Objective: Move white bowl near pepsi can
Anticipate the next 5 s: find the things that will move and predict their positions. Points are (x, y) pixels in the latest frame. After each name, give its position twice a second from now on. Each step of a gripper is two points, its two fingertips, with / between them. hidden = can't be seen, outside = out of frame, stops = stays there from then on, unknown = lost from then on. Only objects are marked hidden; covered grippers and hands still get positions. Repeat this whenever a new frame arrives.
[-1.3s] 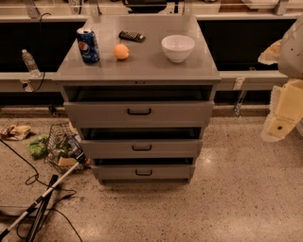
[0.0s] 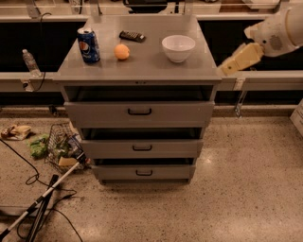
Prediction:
white bowl: (178, 48) (178, 48) (178, 48) (178, 48) (178, 48) (178, 48) (178, 48) (178, 48) (178, 47) (170, 45) (166, 45)
robot gripper: (218, 72)/(246, 32) (219, 67)/(247, 28) (212, 58)/(239, 20) (201, 50)/(225, 15) (187, 49)/(210, 18) (173, 49)/(194, 22) (165, 52)/(185, 27) (159, 57)/(180, 34) (156, 63)/(171, 43) (157, 61)/(163, 49) (155, 57)/(158, 50)

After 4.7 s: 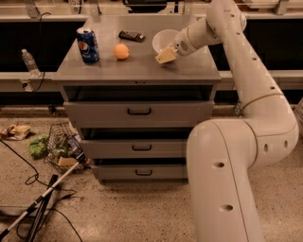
white bowl: (168, 44) (162, 46) (150, 48) (139, 48) (132, 48) (125, 49) (116, 51) (114, 51) (113, 50) (112, 52) (112, 53)
orange: (121, 52) (121, 52) (121, 52) (120, 51) (117, 51) (111, 50) (97, 46) (85, 46) (77, 46) (83, 46) (82, 46)
robot gripper: (158, 60)/(160, 51) (151, 57)/(155, 49) (140, 56)/(144, 49) (130, 56)/(134, 48) (123, 55)/(127, 46) (116, 55)/(121, 45) (112, 57)/(116, 48) (110, 60)/(113, 51) (109, 59)/(113, 50) (108, 63)/(114, 44) (111, 61)/(121, 30)

